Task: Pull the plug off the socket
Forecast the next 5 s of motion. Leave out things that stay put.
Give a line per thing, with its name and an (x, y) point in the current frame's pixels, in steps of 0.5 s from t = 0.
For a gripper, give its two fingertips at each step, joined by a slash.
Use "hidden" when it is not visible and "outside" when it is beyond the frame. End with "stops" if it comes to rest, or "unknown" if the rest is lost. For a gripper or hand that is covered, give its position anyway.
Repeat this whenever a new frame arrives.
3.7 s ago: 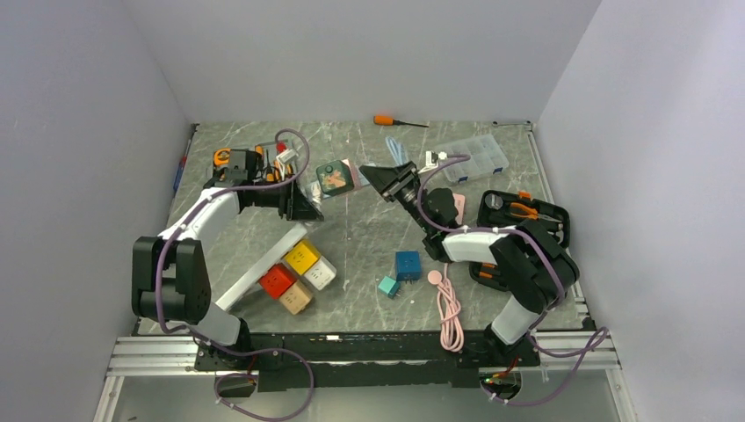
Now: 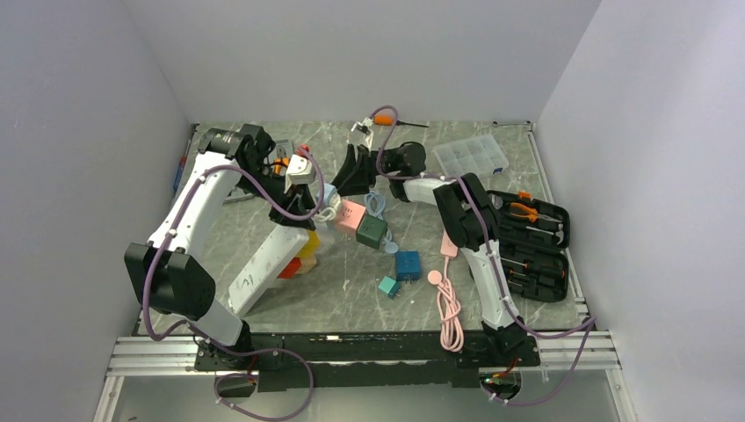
pink cube plug: (349, 216) (343, 213) (343, 212) (344, 211) (344, 210) (343, 209) (335, 210) stops
dark green cube plug: (371, 231) (362, 232) (361, 233) (361, 234) (360, 233) (360, 231) (352, 229) stops
light blue power strip: (345, 204) (338, 200) (338, 199) (340, 199) (340, 198) (340, 196) (335, 196) stops
robot's left gripper: (319, 217)/(317, 227) (313, 208)/(311, 218) stops
robot's right gripper: (335, 195)/(329, 189) (346, 194)/(341, 188) (368, 187)/(366, 180) (341, 197)/(339, 183) (341, 214)/(335, 203) (334, 211)/(329, 199) (322, 210)/(322, 210) (342, 223)/(342, 223) (352, 198)/(353, 180) (338, 190)/(333, 171) (325, 195)/(320, 181)

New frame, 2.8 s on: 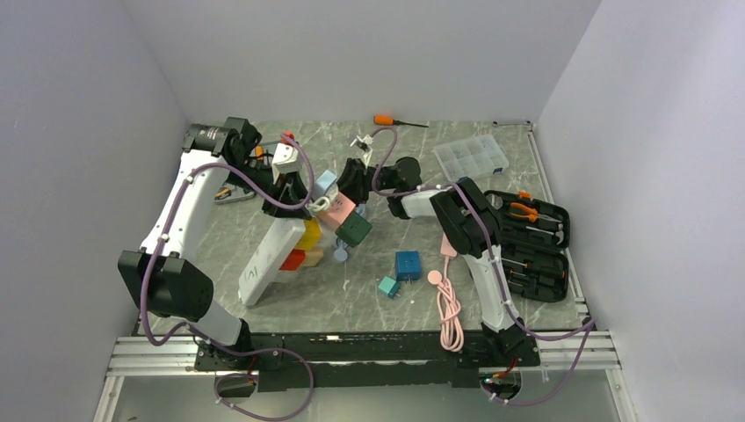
white power strip: (271, 262) (266, 260) (261, 258) (263, 258) (265, 259) (262, 258) (259, 256) (258, 254) (261, 253) (267, 252) (272, 252)
pink cube plug: (336, 210) (332, 212) (327, 213) (330, 214) (333, 214) (331, 217) (328, 217) (322, 214) (325, 216) (331, 220) (336, 224)
dark green cube plug: (354, 228) (348, 230) (342, 232) (344, 232) (347, 233) (350, 231) (348, 230) (337, 230) (338, 235) (343, 241) (348, 247)
robot's left gripper: (315, 206)/(313, 216) (312, 201)/(310, 211) (310, 200)/(308, 210) (311, 202)/(309, 211) (314, 204)/(312, 214) (313, 206)/(312, 216) (309, 203)/(308, 213) (303, 192)/(303, 202) (308, 203)/(307, 214) (313, 211)/(311, 223) (313, 211)/(311, 223)
robot's right gripper: (324, 204)/(322, 200) (334, 225)/(334, 225) (350, 208)/(351, 194) (344, 182)/(342, 161) (328, 194)/(322, 178) (319, 205)/(314, 193) (325, 198)/(325, 198) (330, 218)/(327, 210) (352, 199)/(343, 174) (345, 202)/(334, 176) (344, 200)/(330, 172)

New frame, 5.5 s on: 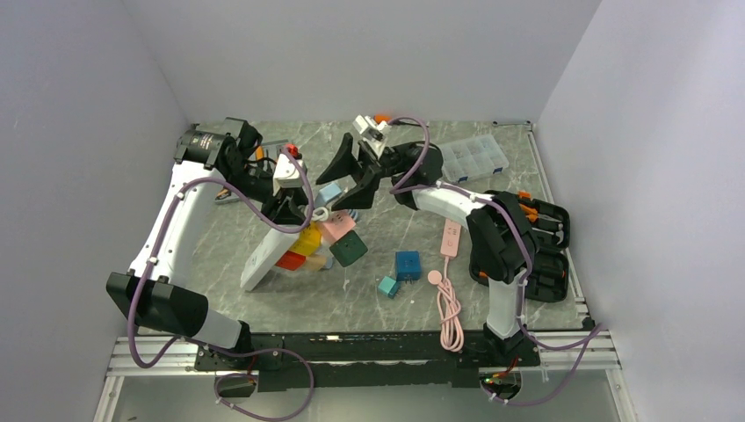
white power strip: (272, 252) (264, 252) (256, 251) (250, 246) (251, 244) (256, 238) (258, 239) (261, 240) stops
red cube plug: (291, 258) (283, 259) (275, 259) (269, 255) (269, 254) (270, 252) (273, 252) stops
tan cube plug: (314, 260) (303, 265) (294, 268) (289, 267) (289, 266) (287, 267) (291, 263) (296, 258) (297, 260) (299, 260) (296, 266)
white cube plug: (326, 245) (320, 250) (314, 253) (310, 252) (311, 251) (311, 255) (313, 251) (316, 246) (317, 247) (318, 247) (315, 255)
dark green cube plug: (348, 248) (338, 252) (330, 254) (326, 254) (330, 250) (345, 249) (341, 253) (336, 254) stops
robot's left gripper: (314, 212)/(311, 223) (313, 210)/(310, 222) (316, 185)/(317, 218) (321, 194)/(321, 226) (321, 204)/(320, 215) (326, 212)/(324, 223) (318, 212)/(316, 223) stops
robot's right gripper: (331, 206)/(317, 184) (328, 197)/(323, 189) (329, 196)/(328, 189) (328, 194)/(328, 187) (329, 191)/(329, 183) (342, 189)/(338, 166) (357, 169)/(374, 151) (357, 197)/(358, 173) (337, 208)/(334, 181) (330, 213)/(326, 191) (322, 206)/(320, 202)

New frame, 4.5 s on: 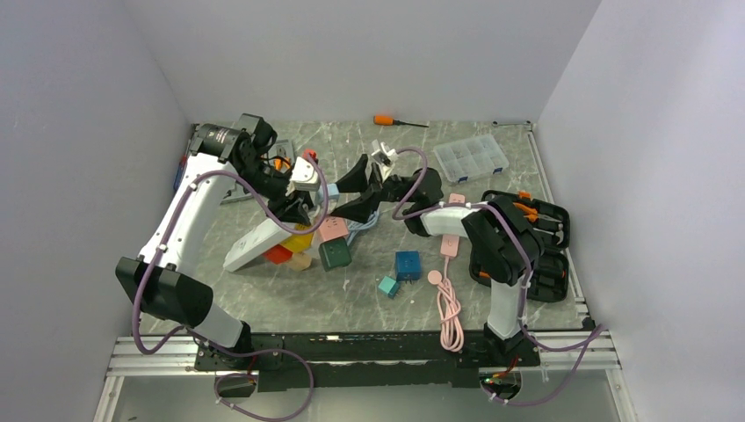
tan cube plug: (299, 260) (296, 266) (292, 273) (292, 270) (291, 267) (288, 266) (286, 266) stops
white cube plug: (318, 247) (315, 256) (313, 265) (313, 264) (312, 261) (310, 259) (309, 259) (307, 260) stops
robot's left gripper: (315, 212)/(312, 224) (314, 214)/(312, 225) (318, 214)/(316, 225) (323, 210)/(320, 225) (326, 204)/(324, 214) (339, 196)/(333, 222) (326, 191)/(321, 224) (325, 205)/(322, 222) (326, 212)/(326, 214) stops
robot's right gripper: (330, 212)/(326, 191) (321, 206)/(321, 203) (334, 215)/(333, 209) (335, 217)/(336, 211) (339, 212)/(342, 207) (332, 218)/(334, 213) (335, 220)/(337, 214) (337, 218)/(339, 213) (341, 216)/(343, 212) stops

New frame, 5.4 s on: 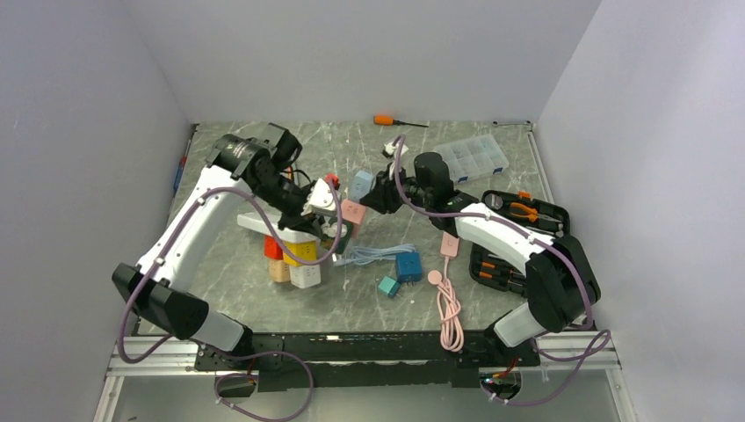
white power strip: (278, 228) (257, 211) (247, 205) stops
red cube plug: (275, 247) (259, 230) (247, 220) stops
yellow cube plug: (300, 249) (286, 229) (277, 220) (276, 220) (276, 220) (276, 220) (276, 220) hidden hidden hidden hidden
tan cube plug: (281, 269) (264, 253) (245, 244) (242, 244) (242, 244) (242, 244) hidden hidden hidden hidden hidden
white cube plug: (305, 274) (292, 251) (274, 244) (274, 244) (274, 244) (274, 244) hidden hidden hidden hidden hidden
pink cube plug: (352, 213) (357, 216) (370, 217) (372, 219) (372, 218) (371, 215) (364, 218) (363, 220) (362, 222) stops
dark green cube plug: (340, 235) (342, 235) (355, 237) (357, 240) (357, 240) (357, 237) (354, 241) (355, 244) (356, 248) stops
light blue power strip: (355, 196) (363, 198) (377, 197) (381, 199) (380, 198) (378, 194) (370, 194) (366, 195) (363, 196) stops
robot's left gripper: (325, 232)/(324, 234) (318, 201)/(318, 204) (318, 194)/(319, 196) (322, 196)/(324, 198) (313, 168)/(329, 187) (303, 167)/(309, 211) (328, 203)/(324, 235) (360, 208)/(351, 239) (367, 219)/(356, 241) stops
robot's right gripper: (361, 200)/(366, 197) (369, 202)/(373, 198) (383, 202)/(387, 199) (385, 206)/(390, 202) (386, 205)/(390, 202) (384, 199)/(388, 195) (373, 200)/(375, 197) (369, 202)/(371, 199) (364, 205)/(366, 201) (357, 206)/(360, 197) (350, 209)/(347, 197)

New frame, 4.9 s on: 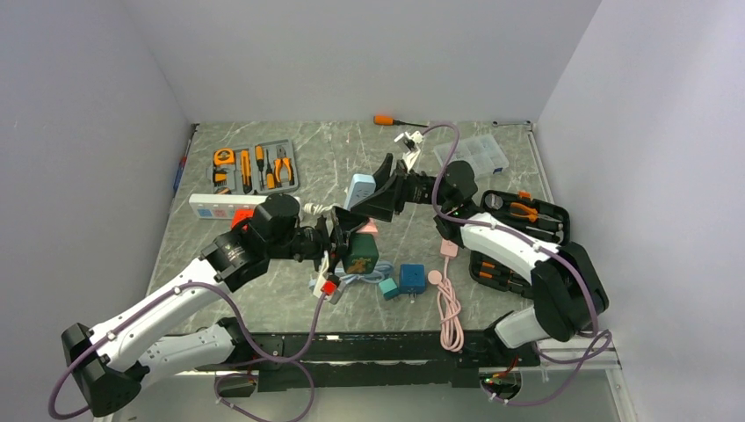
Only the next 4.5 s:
dark green cube plug: (360, 253) (356, 250) (353, 245) (348, 247) (350, 248) (354, 258) (354, 269) hidden hidden hidden
light blue power strip: (359, 199) (355, 196) (354, 183) (369, 171) (398, 148) (405, 178) stops
small teal plug: (389, 288) (390, 294) (391, 299) stops
robot's left gripper: (367, 221)/(359, 240) (363, 222)/(355, 244) (363, 212)/(358, 233) (363, 208)/(360, 230) (359, 212)/(357, 238) (355, 232)/(354, 259) (342, 258)/(338, 282) (327, 272)/(325, 295) (321, 277)/(323, 298) (324, 268)/(330, 296)
robot's right gripper: (350, 209)/(348, 196) (346, 203)/(343, 198) (347, 179)/(349, 174) (363, 162)/(367, 161) (395, 138)/(401, 138) (402, 165)/(409, 167) (400, 159)/(426, 166) (406, 163)/(435, 169) (405, 189)/(433, 196) (407, 193)/(431, 205)

